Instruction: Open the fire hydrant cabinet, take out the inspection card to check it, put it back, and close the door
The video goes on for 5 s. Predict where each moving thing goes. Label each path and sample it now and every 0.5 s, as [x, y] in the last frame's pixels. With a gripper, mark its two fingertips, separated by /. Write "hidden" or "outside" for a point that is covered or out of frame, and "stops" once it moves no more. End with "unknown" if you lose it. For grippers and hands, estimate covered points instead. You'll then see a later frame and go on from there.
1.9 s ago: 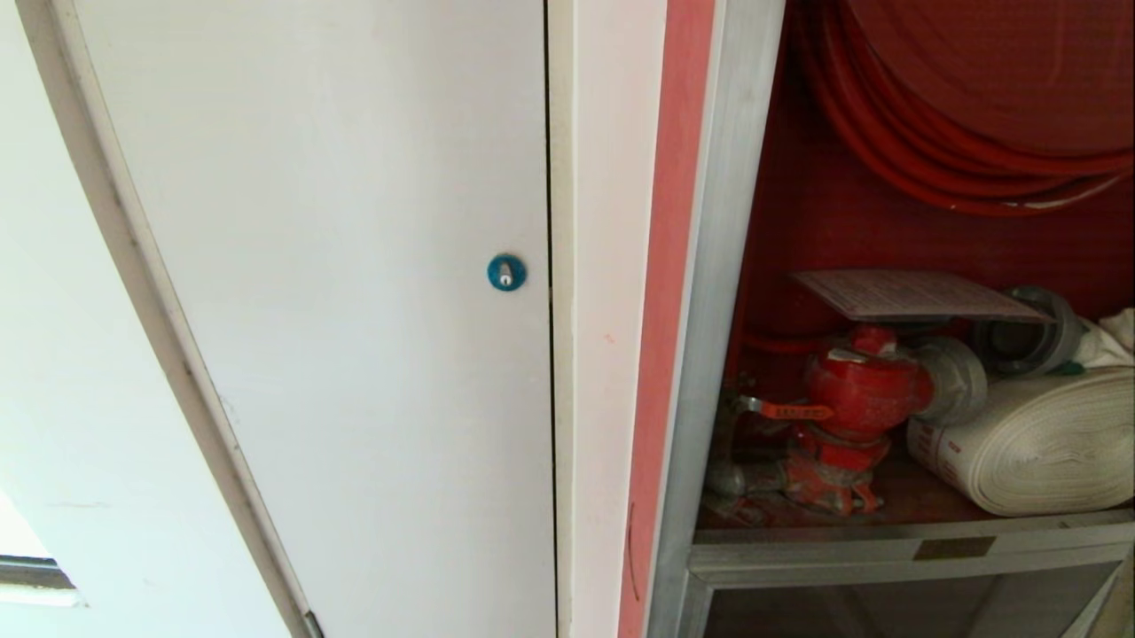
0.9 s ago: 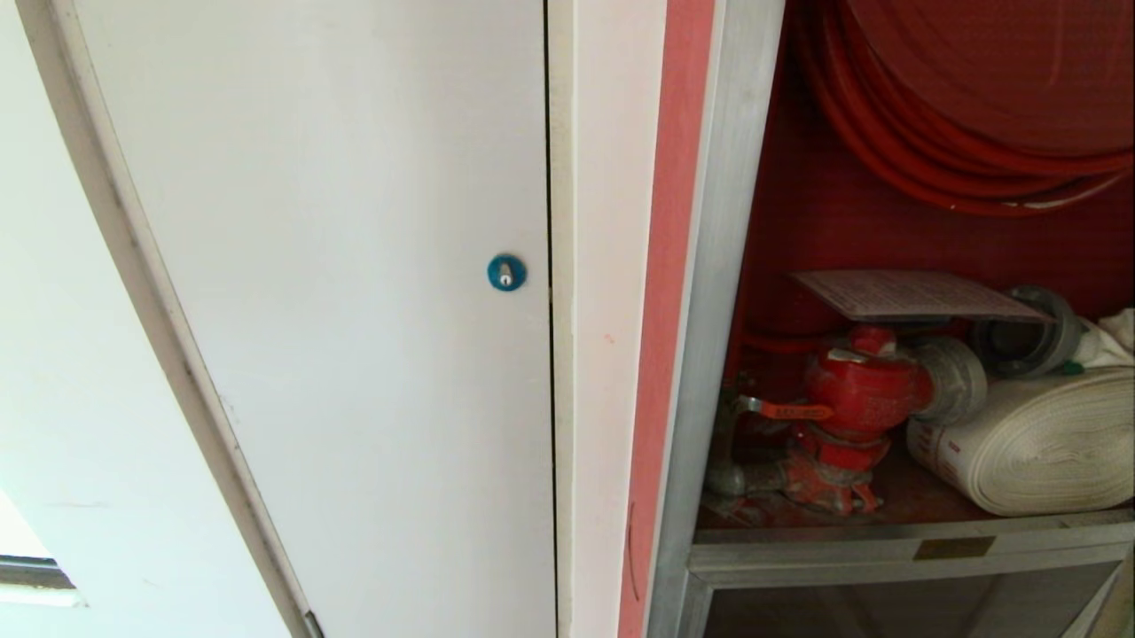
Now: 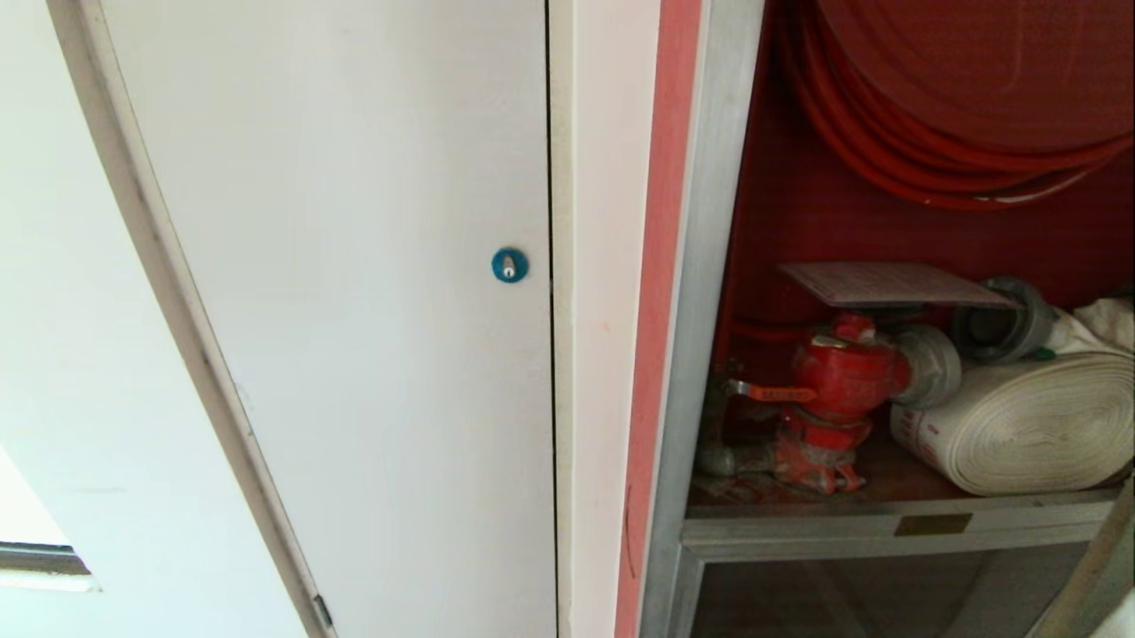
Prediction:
metal-framed glass cabinet door: [1103, 576] [1028, 406] [965, 245] [923, 210] [904, 198] stops

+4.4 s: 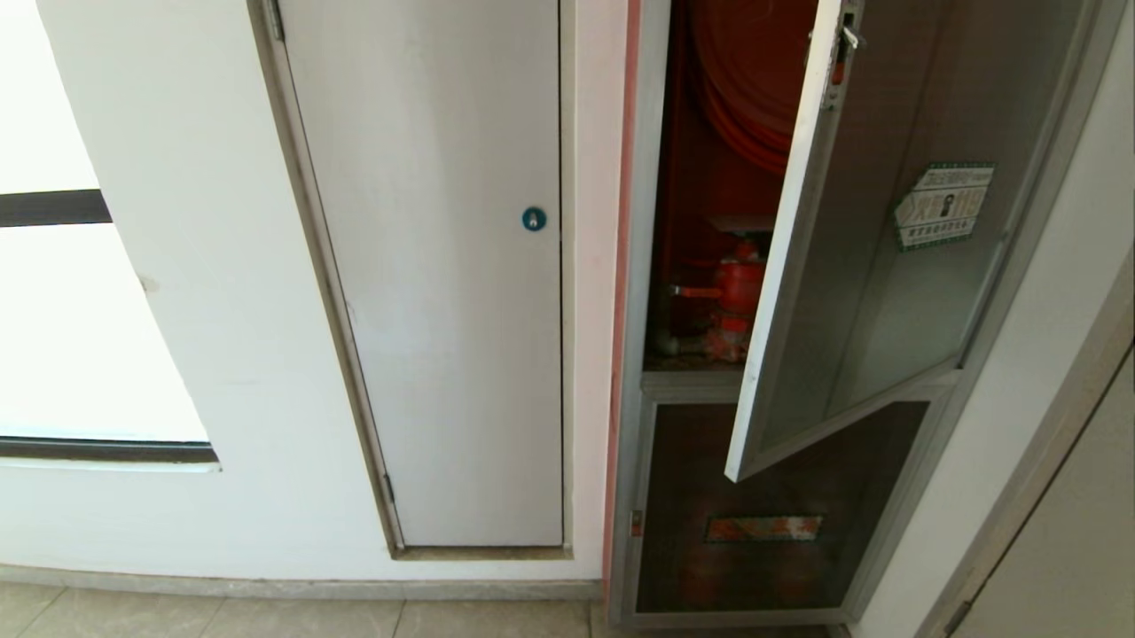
black robot gripper: outside outside outside [970, 338]/[973, 326] [755, 280]/[757, 271] [693, 241]/[699, 235] [696, 192]/[705, 187] [711, 152]/[721, 150] [736, 133]/[747, 134] [763, 120]/[774, 122] [774, 117]/[784, 119]

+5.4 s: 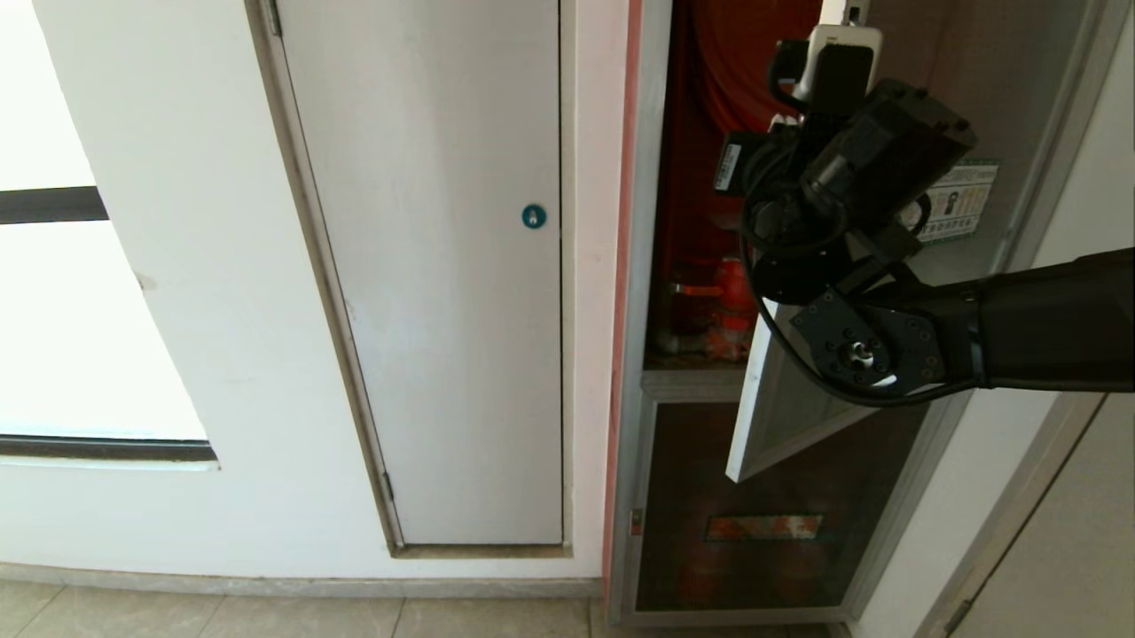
metal-framed glass cabinet door: [904, 198] [912, 202] [927, 206] [958, 225] [1008, 269] [1051, 314] [1058, 317] [1061, 307] [1062, 296] stops
black robot gripper: [780, 119]/[791, 121] [795, 119]/[807, 121] [824, 115]/[837, 118] [886, 115]/[900, 118] [990, 108]/[1004, 112] [1068, 101]/[1084, 105] outside outside outside outside outside

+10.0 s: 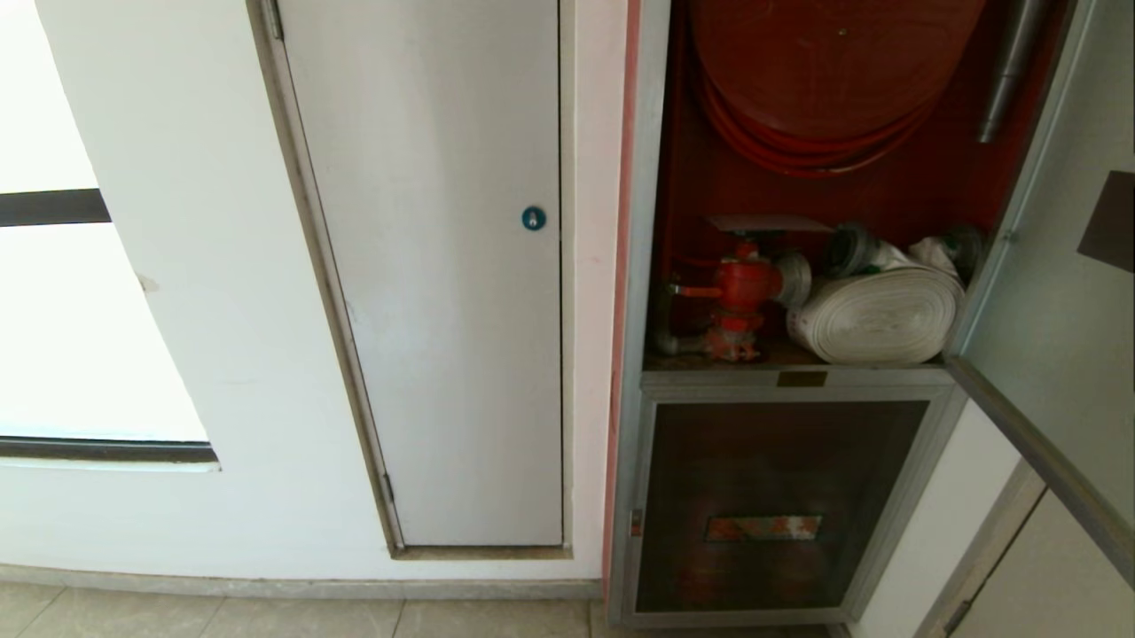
metal-framed glass cabinet door: [1062, 289] [1062, 289] [1062, 289] [1062, 289] [1062, 289] [1062, 289] [1062, 289] [1064, 292] [1083, 331] [1103, 389] [1123, 449]

